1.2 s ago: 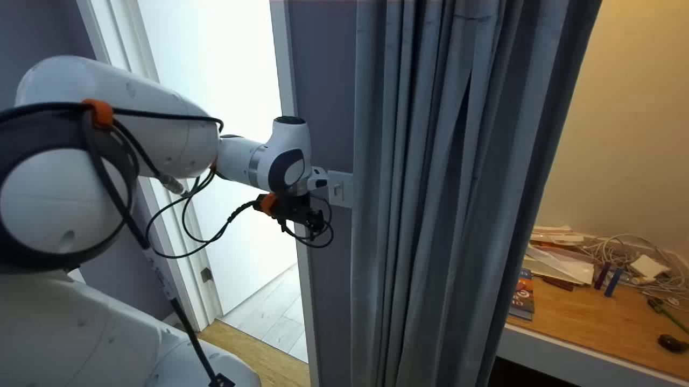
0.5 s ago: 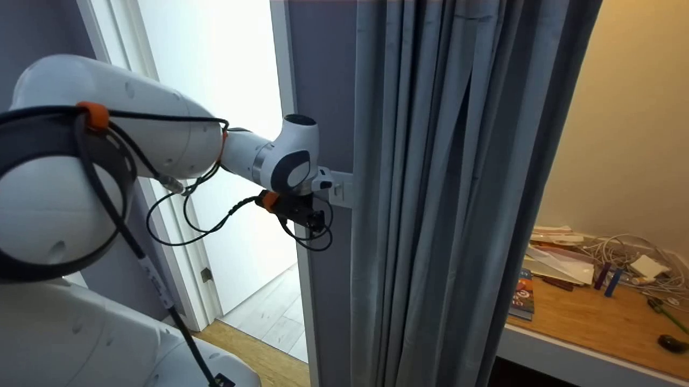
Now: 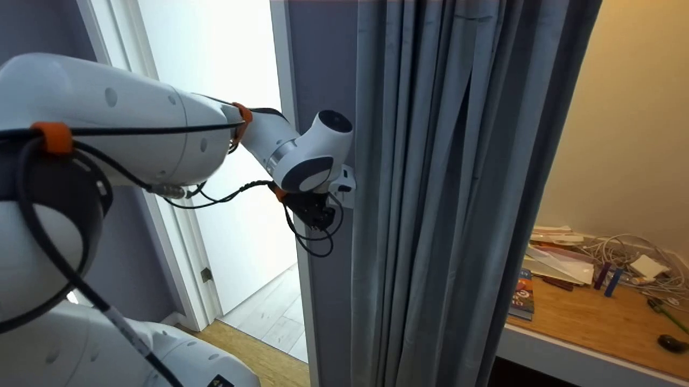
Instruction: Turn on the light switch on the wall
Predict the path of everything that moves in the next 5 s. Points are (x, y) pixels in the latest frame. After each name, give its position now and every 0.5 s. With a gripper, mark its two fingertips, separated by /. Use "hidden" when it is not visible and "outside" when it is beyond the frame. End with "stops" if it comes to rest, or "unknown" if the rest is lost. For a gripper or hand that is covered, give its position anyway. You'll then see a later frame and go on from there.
gripper: (317, 227)/(296, 208) (330, 217)/(313, 193) (334, 211)/(322, 185) (335, 200)/(331, 188) (337, 189)/(337, 189) (337, 186)/(337, 186) (343, 185)/(343, 185) (346, 188)/(346, 188) (348, 187)/(348, 187) (349, 188)/(349, 188) (354, 211)/(351, 204)

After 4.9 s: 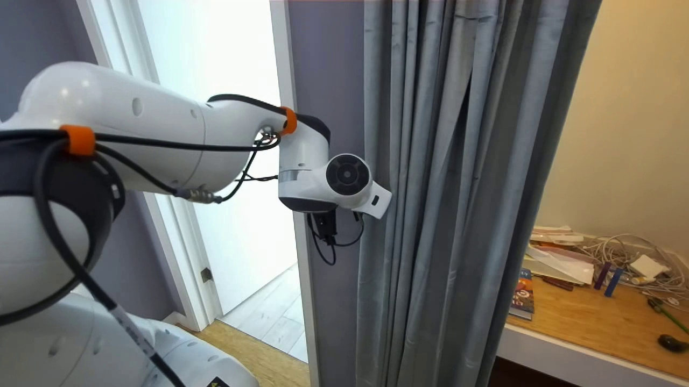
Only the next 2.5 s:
gripper: (354, 203)/(352, 199) (353, 229)/(343, 210) (342, 235)/(322, 210) (330, 240)/(305, 217) (319, 230)/(291, 210) (310, 224)/(281, 206)

